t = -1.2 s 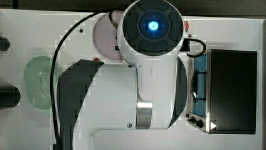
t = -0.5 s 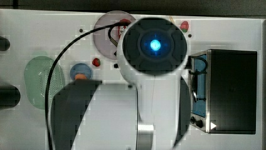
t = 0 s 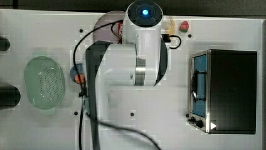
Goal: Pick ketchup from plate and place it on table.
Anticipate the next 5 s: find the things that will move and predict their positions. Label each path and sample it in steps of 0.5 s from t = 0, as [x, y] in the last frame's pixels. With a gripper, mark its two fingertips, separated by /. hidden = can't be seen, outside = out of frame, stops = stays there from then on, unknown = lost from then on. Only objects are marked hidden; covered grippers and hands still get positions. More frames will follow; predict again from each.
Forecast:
red ketchup bottle: [124, 35] hidden hidden hidden hidden hidden hidden [126, 49] [148, 54] [147, 72] [145, 86]
gripper: [144, 68]/[125, 56] [140, 66]/[121, 60] [135, 50]/[117, 47] [133, 44]/[116, 41] [133, 41]/[117, 38] [132, 40]/[120, 38] [133, 43]/[121, 41] [138, 40]/[123, 37] [159, 50]/[142, 44] [159, 79]/[145, 74] [149, 94]/[136, 89]

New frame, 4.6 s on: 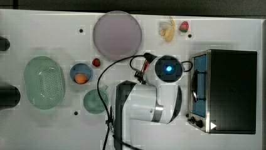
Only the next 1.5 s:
red ketchup bottle: [146, 80] [144, 88] [142, 96] [140, 103]
gripper: [157, 85]/[143, 79] [148, 94]/[136, 90] [150, 91]/[133, 85] [157, 77]/[138, 66]

